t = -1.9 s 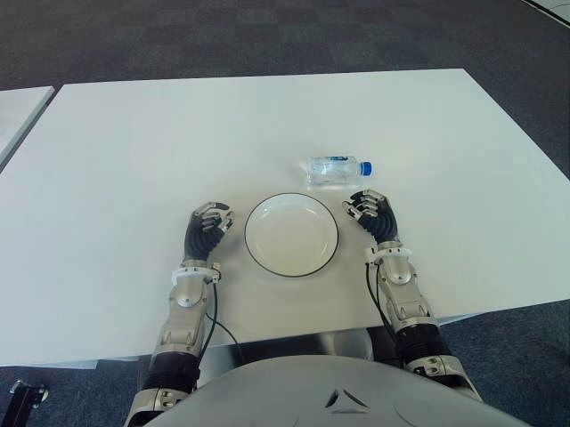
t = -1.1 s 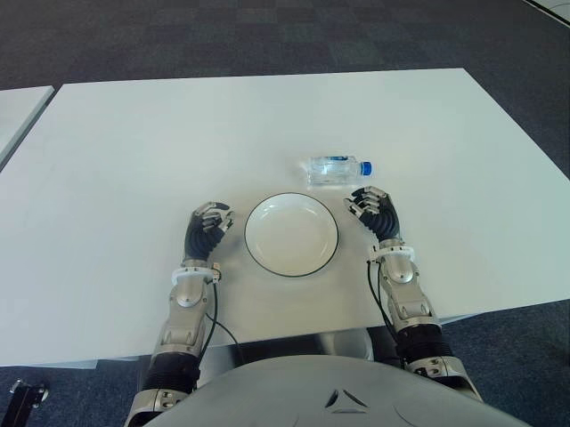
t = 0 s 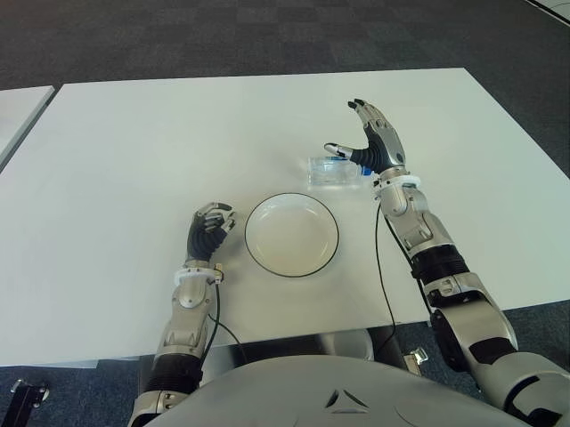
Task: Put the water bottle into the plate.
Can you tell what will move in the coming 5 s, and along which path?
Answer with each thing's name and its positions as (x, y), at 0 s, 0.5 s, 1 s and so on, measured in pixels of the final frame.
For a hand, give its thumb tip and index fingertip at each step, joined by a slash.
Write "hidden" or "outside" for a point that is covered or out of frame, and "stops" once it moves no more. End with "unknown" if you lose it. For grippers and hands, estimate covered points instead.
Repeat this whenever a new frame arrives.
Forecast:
clear water bottle with blue cap: (338, 171) (337, 171) (335, 171) (333, 171) (332, 171) (330, 171) (328, 172) (327, 173) (325, 170) (327, 165) (333, 155)
right robot hand: (325, 146)/(349, 103) (323, 157)/(346, 119) (320, 167)/(342, 135) (318, 178)/(338, 151) (318, 182)/(338, 152) (318, 186)/(336, 152) (317, 188)/(332, 152) (314, 188)/(332, 158) (311, 184)/(333, 159) (312, 178)/(336, 157) (318, 165)/(341, 149)

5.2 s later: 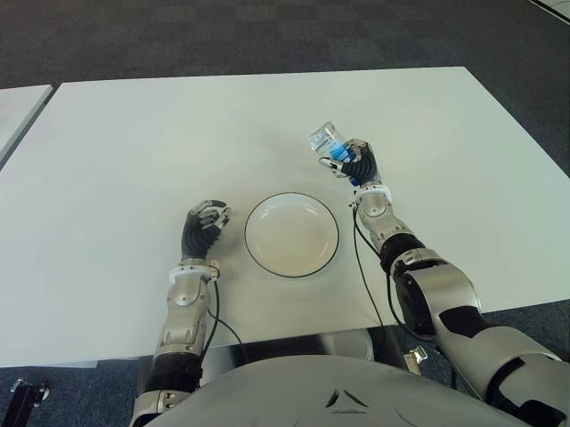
clear water bottle with blue cap: (335, 150) (330, 146) (325, 142) (316, 158) (303, 191) (300, 211) (299, 222) (298, 231) stops
right robot hand: (321, 160)/(344, 146) (315, 162)/(339, 136) (310, 163)/(334, 126) (304, 182)/(320, 138) (297, 216)/(298, 170) (298, 235)/(292, 190) (298, 245)/(289, 201) (298, 252)/(285, 208) (294, 251)/(281, 201) (291, 250)/(276, 194) (290, 242)/(279, 181)

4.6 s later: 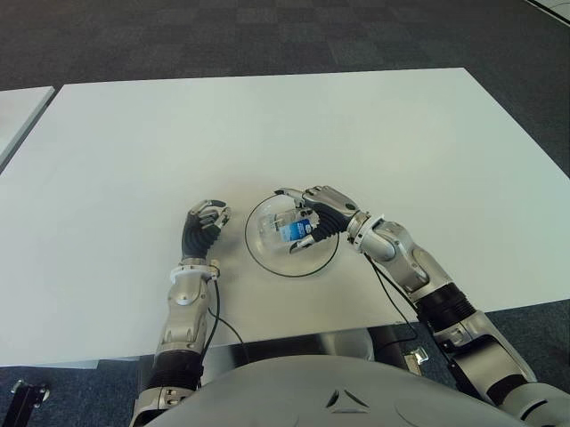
clear water bottle with blue cap: (294, 228) (296, 233) (297, 239) stops
right robot hand: (290, 250)/(275, 192) (290, 240)/(280, 179) (289, 231)/(284, 165) (288, 226)/(289, 156) (290, 224)/(300, 149) (309, 201)/(342, 135) (334, 184)/(377, 139) (351, 177)/(379, 150) (353, 182)/(372, 162) (354, 186)/(370, 170) (353, 190)/(365, 177)

